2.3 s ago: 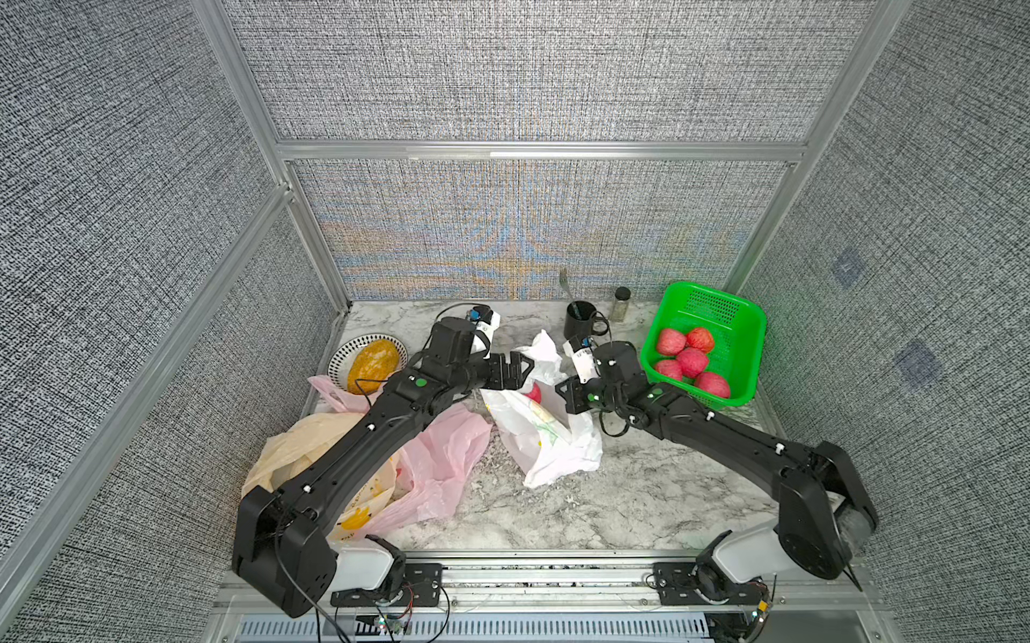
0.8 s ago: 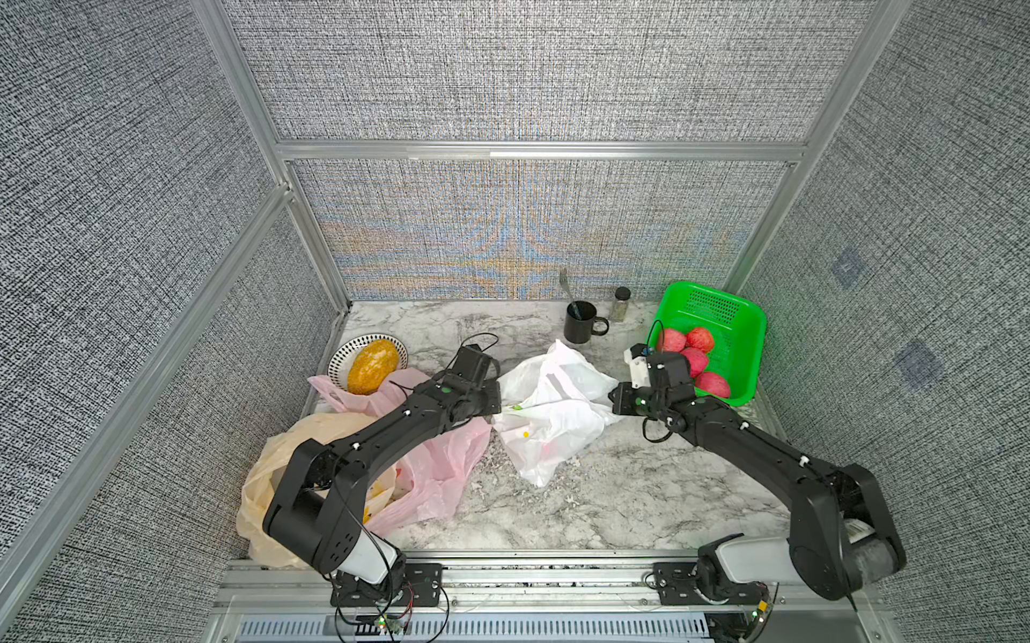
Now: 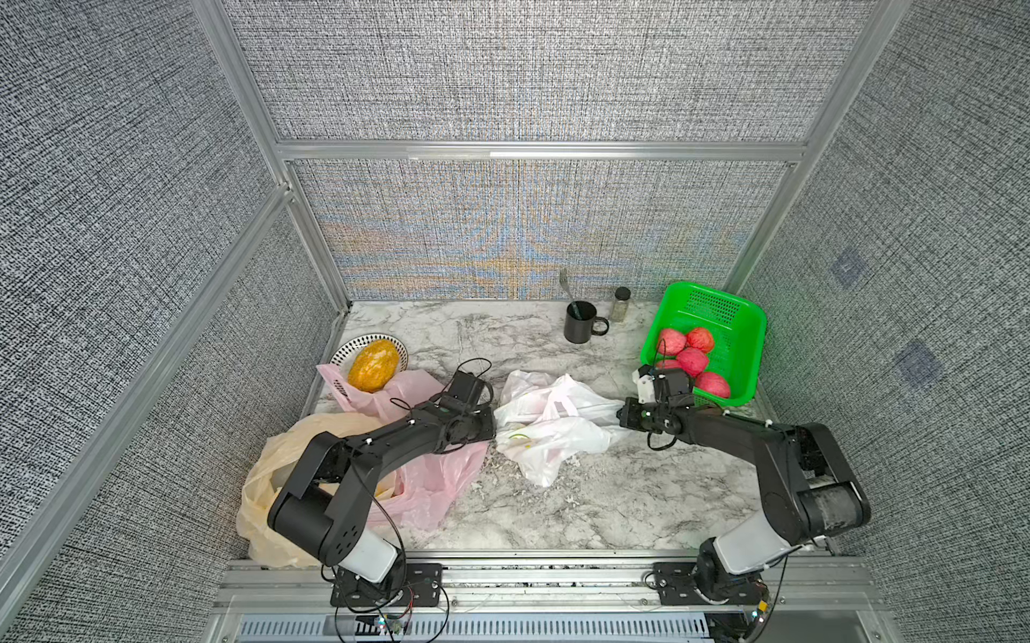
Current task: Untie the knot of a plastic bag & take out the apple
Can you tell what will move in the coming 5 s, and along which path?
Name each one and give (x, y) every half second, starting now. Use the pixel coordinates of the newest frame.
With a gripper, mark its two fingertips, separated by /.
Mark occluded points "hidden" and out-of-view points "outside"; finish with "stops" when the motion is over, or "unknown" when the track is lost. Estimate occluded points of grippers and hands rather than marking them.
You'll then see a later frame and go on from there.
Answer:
red apple: hidden (533, 416) (530, 415) (536, 415) (541, 421) (549, 437) (549, 435) (555, 428) stops
robot's left gripper: (482, 430)/(496, 428) (481, 416)/(515, 413) (477, 394)/(517, 396) (508, 376)/(544, 392) (521, 377)/(553, 394) (519, 377)/(530, 380) (494, 376)/(507, 374) (494, 381)/(507, 378) (497, 379)/(511, 376) (496, 382)/(509, 379) (494, 389)/(508, 386)
robot's right gripper: (616, 414)/(618, 414) (596, 395)/(629, 395) (596, 395)/(634, 389) (558, 428)/(589, 411) (552, 451)/(561, 443) (557, 503)/(558, 502) (564, 499)/(565, 498) (568, 488)/(593, 477) (556, 452)/(588, 435) (579, 407)/(581, 406) (603, 422)/(611, 422)

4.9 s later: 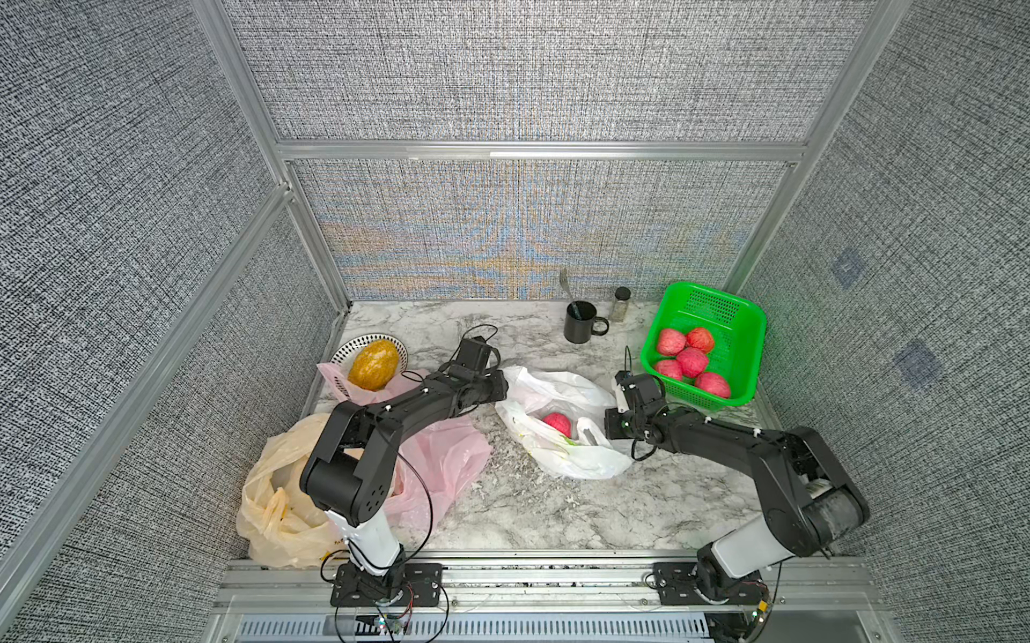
red apple: (557, 426) (557, 424) (555, 424) (552, 424) (554, 428) (554, 426) (553, 428) (549, 425) (549, 413) (577, 392) (666, 357)
robot's right gripper: (605, 423)/(609, 422) (582, 393)/(602, 389) (548, 438)/(568, 428) (558, 484)/(576, 473) (553, 474)/(579, 458) (551, 425)/(577, 415) (540, 425)/(569, 416) (537, 436)/(562, 427) (541, 418)/(560, 411) (558, 396)/(578, 389) (660, 351)/(683, 356)

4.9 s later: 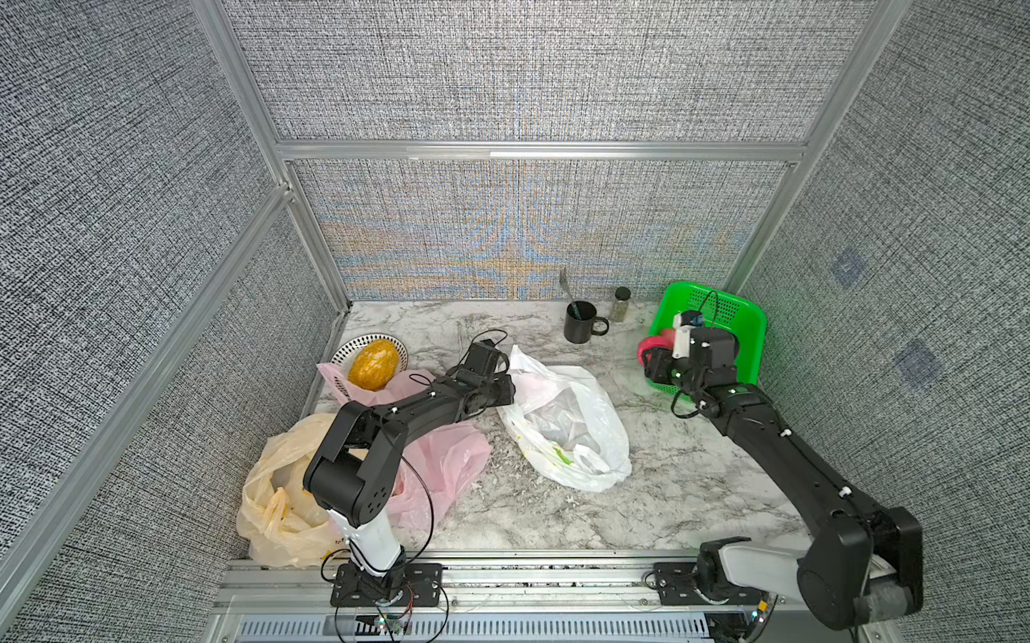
white plastic bag: (565, 421) (566, 421) (567, 421) (568, 425) (560, 432) (555, 438) stops
red apple: (655, 354) (689, 366) stops
robot's left gripper: (501, 391)/(515, 390) (504, 389)/(518, 387) (508, 384)/(522, 383) (513, 381)/(518, 381) (523, 375)/(528, 376) (535, 365)/(540, 366) (552, 389)/(559, 391) (530, 389)/(537, 390) (521, 377)/(529, 378) (503, 391)/(530, 394) (491, 414)/(514, 416)
robot's right gripper: (642, 353)/(665, 357) (675, 360)/(697, 368) (666, 348)/(704, 360) (590, 376)/(613, 370) (549, 426)/(559, 420) (554, 443)/(573, 429) (558, 446)/(585, 430) (545, 433)/(573, 418) (532, 433)/(547, 424) (519, 422)/(546, 408) (514, 420)/(544, 405)

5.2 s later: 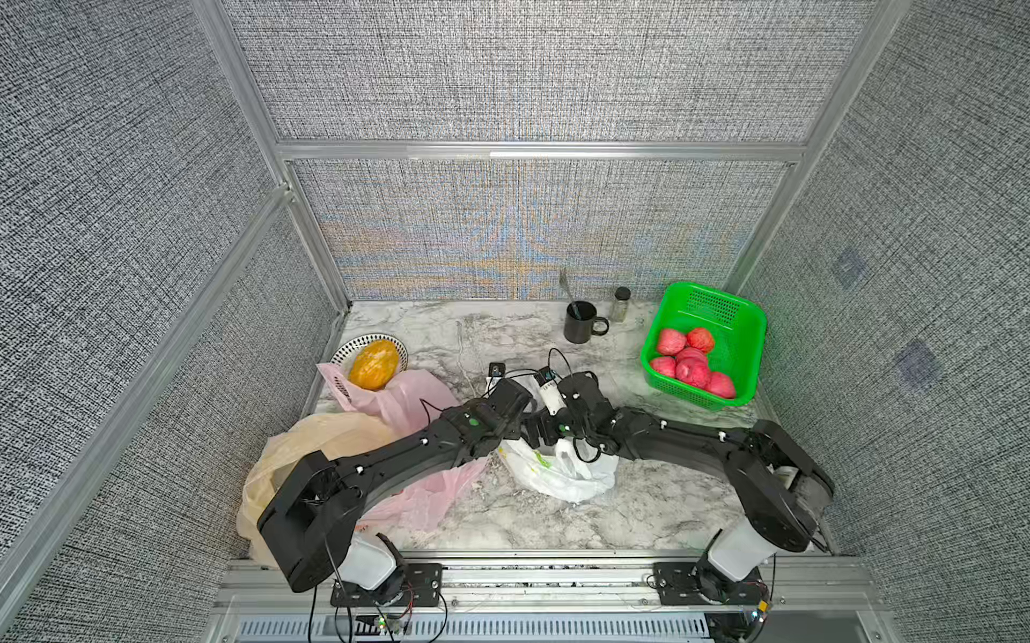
robot's left gripper: (498, 413)/(506, 413) (533, 375)/(533, 375) (545, 393)/(546, 393) (544, 390)/(545, 391) (542, 395)/(543, 396) (538, 397)/(538, 397) stops
robot's right gripper: (515, 427)/(544, 411) (518, 436)/(547, 419) (526, 438)/(555, 423) (526, 420)/(559, 406) (526, 415)/(558, 403) (531, 409)/(554, 400) (535, 415)/(556, 404) (524, 413)/(552, 400) (525, 407)/(557, 396) (531, 402)/(546, 396) (538, 401)/(543, 399)

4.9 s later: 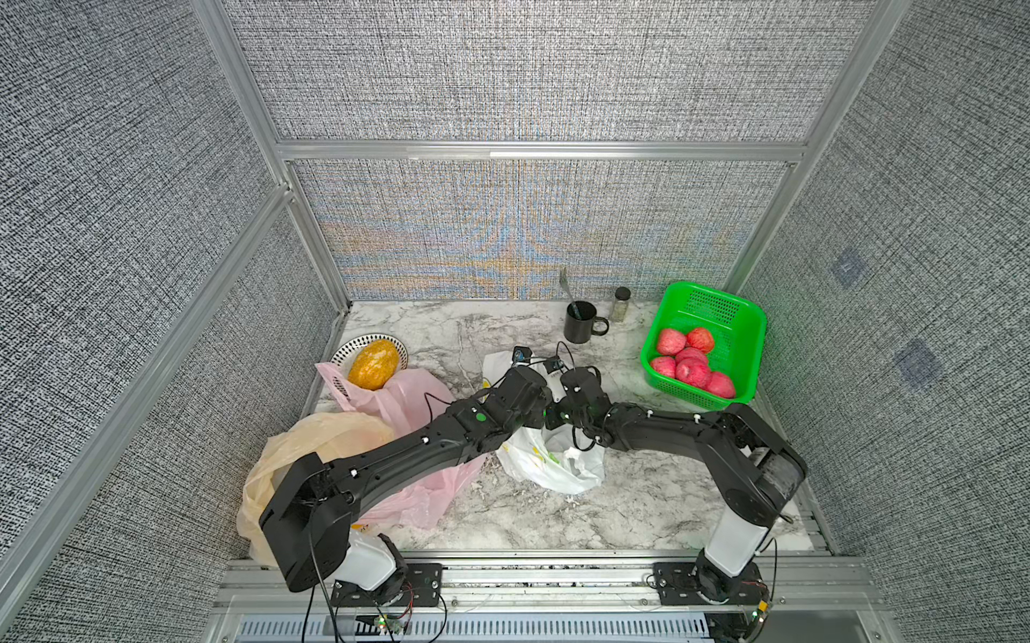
white plastic bag: (547, 428) (546, 428) (541, 424) (543, 424) (546, 426) (549, 433) (548, 435) (551, 445) (562, 463) (573, 469) (580, 474)
red apple: hidden hidden hidden hidden hidden hidden (548, 408) (566, 429) (585, 446) (595, 455) hidden
robot's left gripper: (531, 396)/(533, 396) (500, 392)/(533, 397) (458, 362)/(490, 359) (491, 363)/(514, 363) (509, 393)/(521, 393) (515, 397)/(520, 397) (509, 397)/(513, 397) (502, 394)/(506, 395) (494, 387)/(500, 387) (543, 384)/(556, 391) (609, 430)/(621, 445)
robot's right gripper: (535, 402)/(543, 399) (533, 400)/(543, 396) (519, 405)/(547, 393) (513, 401)/(543, 387) (515, 403)/(543, 390) (524, 401)/(538, 394) (537, 406)/(555, 396) (558, 443)/(574, 433) (575, 456)/(590, 449) (580, 458)/(597, 458) (584, 456)/(603, 456)

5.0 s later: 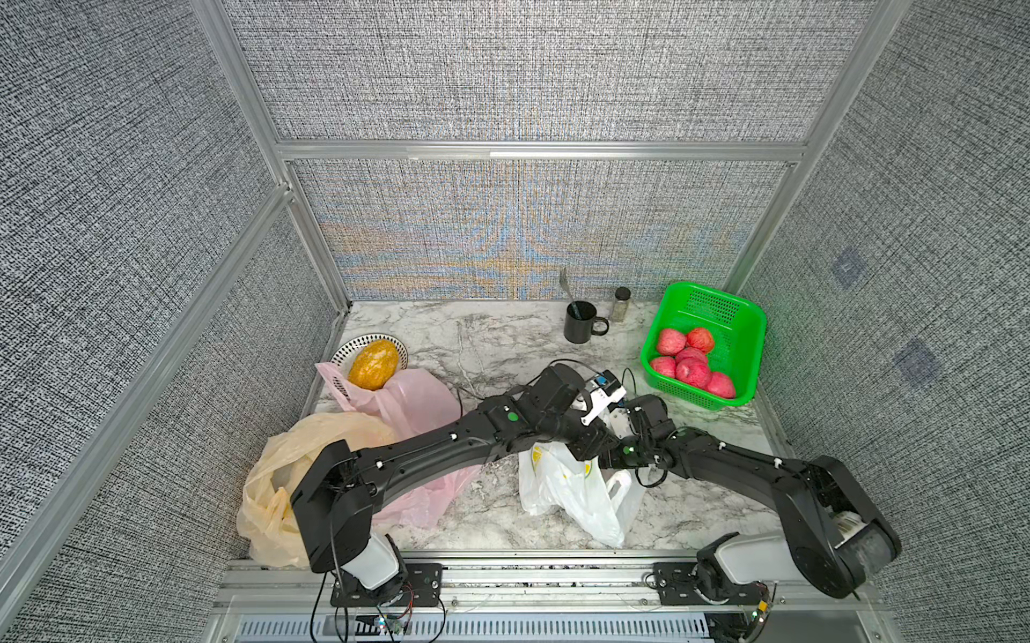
white plastic bag: (579, 474) (585, 464) (583, 451) (583, 447) (583, 447) (581, 446) (575, 440) (556, 422) (557, 406) (568, 408) (571, 408)
red apple: hidden (607, 447) (604, 450) (602, 452) (597, 452) (597, 442) (613, 417) (693, 344) (726, 335) (723, 343) (717, 346)
robot's left gripper: (606, 428)/(618, 443) (568, 446)/(580, 456) (541, 430)/(554, 437) (541, 430)/(553, 436) (540, 430)/(553, 436) (539, 430)/(552, 436) (534, 428)/(547, 433) (506, 411)/(532, 419) (510, 385)/(547, 398) stops
robot's right gripper: (584, 456)/(603, 456) (592, 452)/(612, 453) (589, 445)/(620, 446) (580, 439)/(614, 438) (581, 452)/(613, 448) (584, 448)/(607, 445) (597, 411)/(616, 410) (682, 332)/(707, 342) (725, 327)/(750, 340) (716, 338)/(740, 350) (707, 340)/(740, 356)

